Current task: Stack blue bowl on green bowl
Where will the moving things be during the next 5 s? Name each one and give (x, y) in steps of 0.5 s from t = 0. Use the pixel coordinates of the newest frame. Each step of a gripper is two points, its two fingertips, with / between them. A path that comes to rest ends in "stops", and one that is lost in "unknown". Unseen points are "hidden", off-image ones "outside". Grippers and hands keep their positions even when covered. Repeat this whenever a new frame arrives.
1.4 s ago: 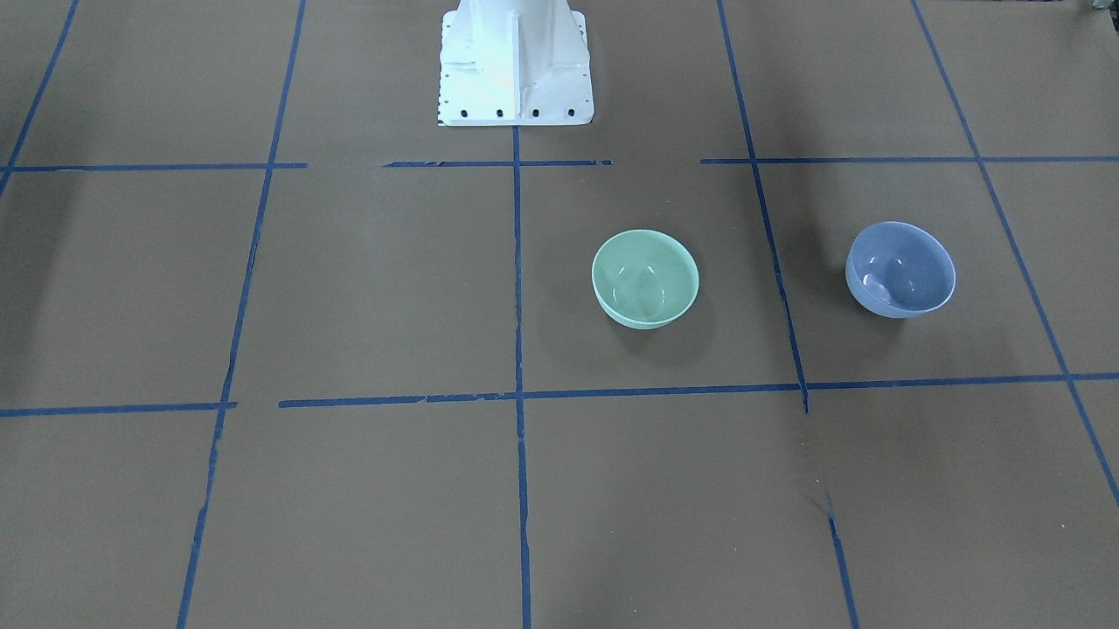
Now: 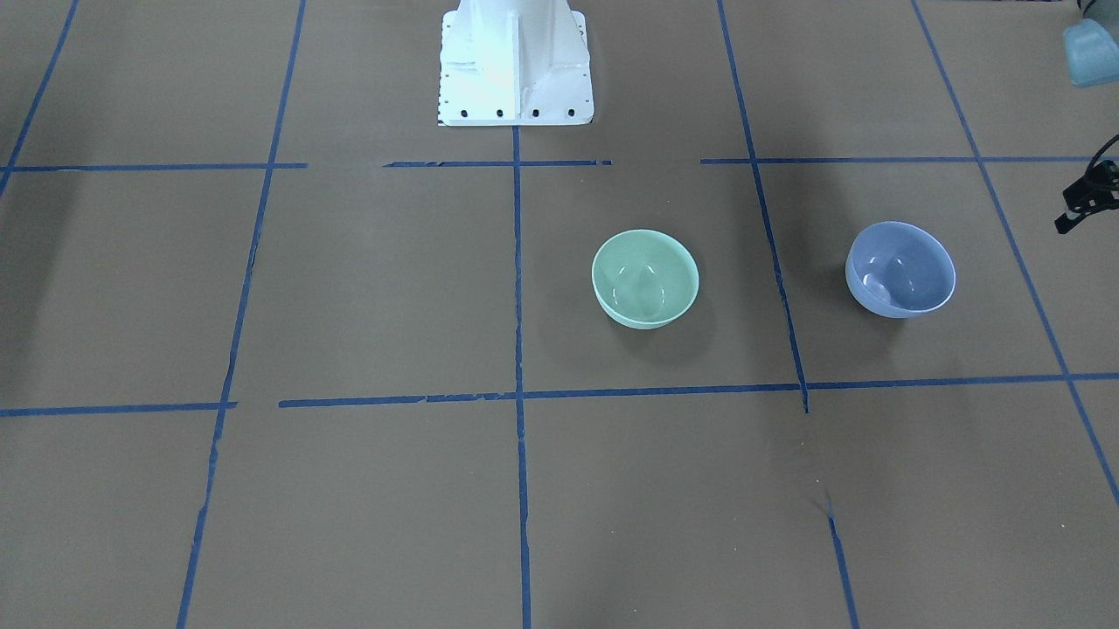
blue bowl: (900, 269) (900, 269) (900, 269) (895, 269) (864, 271) (832, 272) (771, 272) (702, 271) (654, 271) stops
robot's left gripper: outside/(1061, 228) (1023, 258)/(967, 259) (975, 275)/(925, 278) (943, 280)/(928, 281) (934, 276)/(932, 276) (894, 261)/(891, 261) (765, 257)/(763, 258) (709, 247)/(707, 248) (694, 255)/(691, 256) (688, 253)/(686, 254) (698, 241)/(673, 252)

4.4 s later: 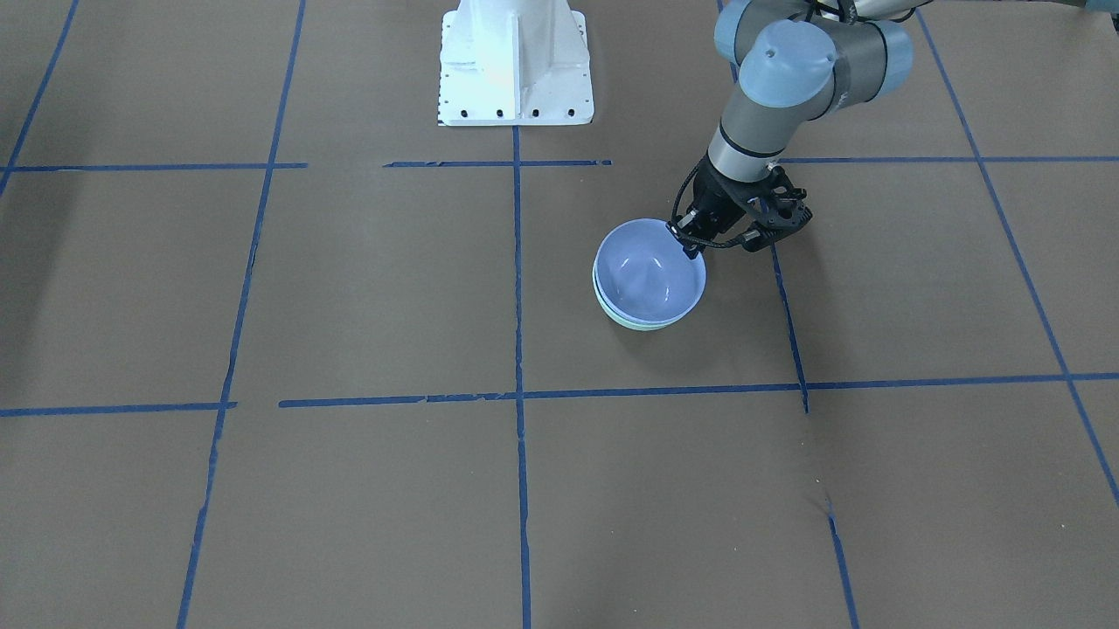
robot's left gripper: (690, 254)/(687, 255) (693, 247)/(678, 254) (753, 225)/(702, 244) (946, 237)/(885, 242) outside/(1077, 204) outside outside stops

